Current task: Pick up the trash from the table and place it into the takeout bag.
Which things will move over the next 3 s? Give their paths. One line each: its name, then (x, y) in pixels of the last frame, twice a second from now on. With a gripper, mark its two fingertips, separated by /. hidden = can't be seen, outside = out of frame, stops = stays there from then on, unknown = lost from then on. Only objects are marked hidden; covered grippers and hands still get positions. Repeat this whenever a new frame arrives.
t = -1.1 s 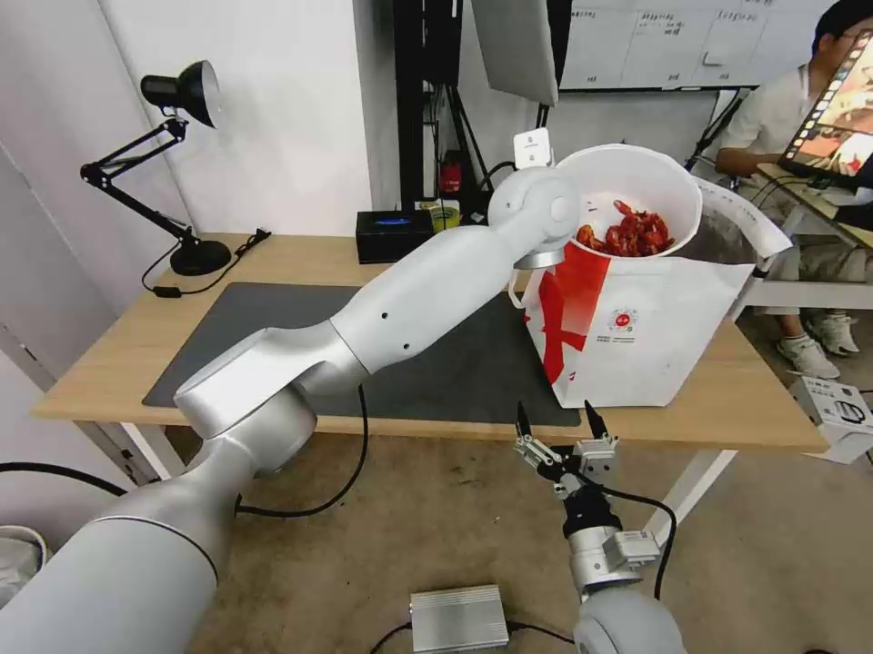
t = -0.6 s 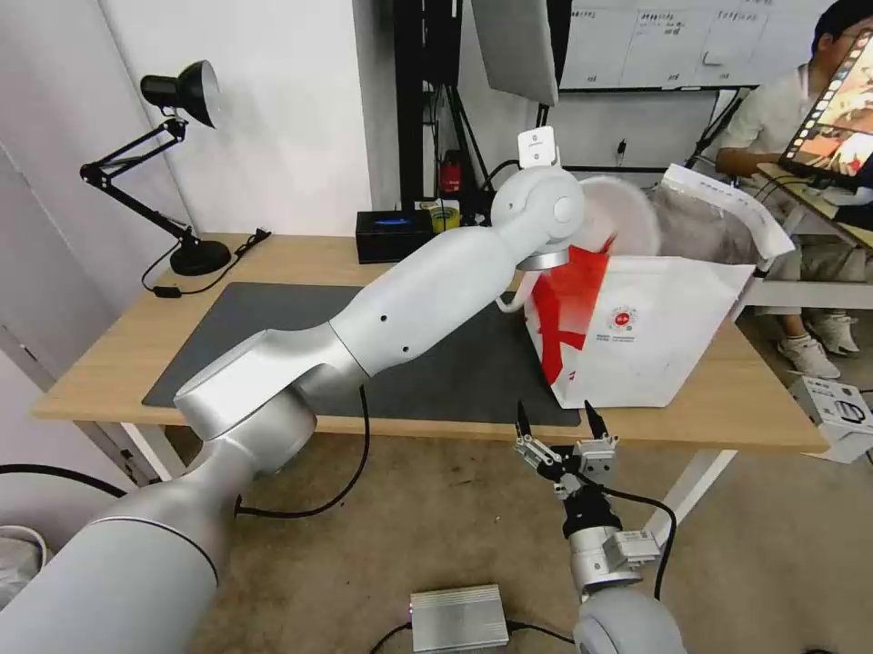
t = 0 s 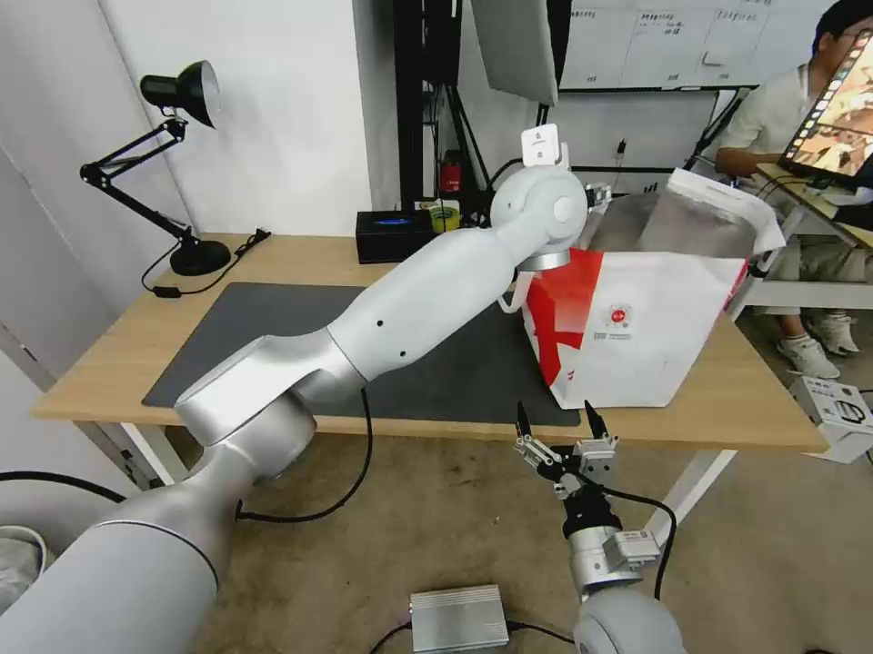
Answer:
robot's left gripper: (542, 205)/(600, 193) (435, 163)/(489, 186) (284, 270)/(343, 289) (261, 372)/(322, 384) (259, 405)/(323, 410) (258, 406)/(322, 411) (266, 402)/(328, 406)

